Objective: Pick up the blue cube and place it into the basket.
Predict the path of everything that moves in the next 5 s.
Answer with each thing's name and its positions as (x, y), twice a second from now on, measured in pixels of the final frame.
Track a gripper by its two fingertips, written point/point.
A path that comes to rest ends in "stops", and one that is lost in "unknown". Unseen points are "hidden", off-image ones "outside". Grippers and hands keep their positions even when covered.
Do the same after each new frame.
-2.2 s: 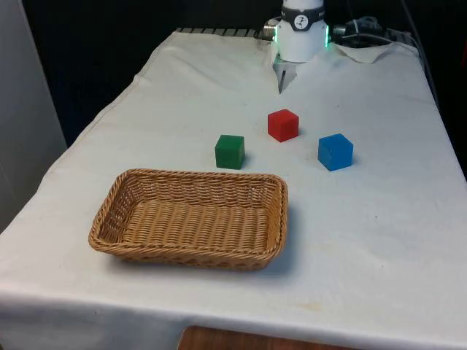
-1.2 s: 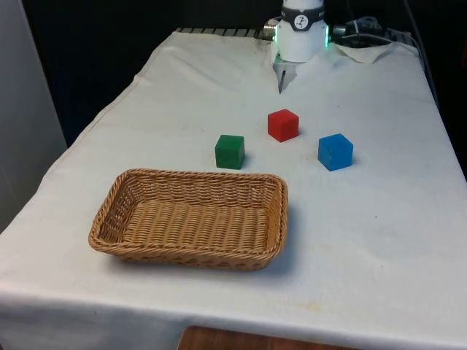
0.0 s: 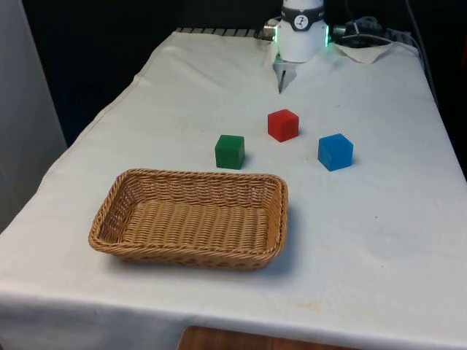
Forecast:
black two-finger gripper: outside (342, 23)/(398, 20) (341, 41)/(395, 37) (343, 68)/(391, 62) (342, 95)/(385, 83) (329, 117)/(370, 103) (316, 132)/(356, 119) (317, 143)/(357, 130) (320, 157)/(360, 143) (315, 166)/(355, 152) (320, 169)/(347, 157)

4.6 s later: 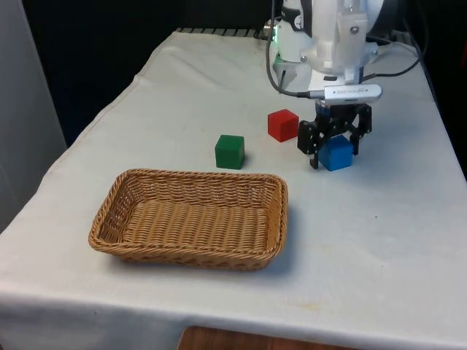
blue cube: (336, 152) (334, 153) (335, 133) (336, 110) (338, 93) (331, 83) (318, 87) (302, 101) (285, 114) (266, 124) (247, 137)
black two-finger gripper: (314, 168)/(354, 154) (321, 169)/(345, 157) (321, 149)/(346, 137) (321, 127)/(348, 115) (322, 110)/(350, 98) (315, 100)/(344, 88) (301, 105)/(332, 93) (285, 120)/(317, 109) (266, 132)/(300, 123) (248, 141)/(282, 134) (230, 155)/(264, 150)

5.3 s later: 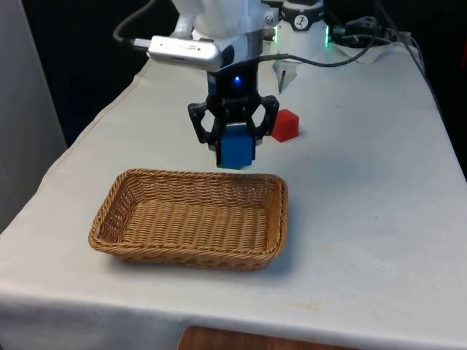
blue cube: (236, 145) (228, 149) (208, 167) (196, 182) (191, 194) (187, 200) (187, 203) (188, 207) stops
black two-finger gripper: (219, 163)/(253, 159) (211, 167)/(247, 163) (191, 185)/(228, 182) (180, 198)/(215, 195) (175, 209)/(209, 208) (170, 215)/(205, 215) (164, 214)/(208, 214) (156, 201)/(213, 203) (151, 173)/(211, 174) (154, 137)/(215, 138) (160, 100)/(222, 99)

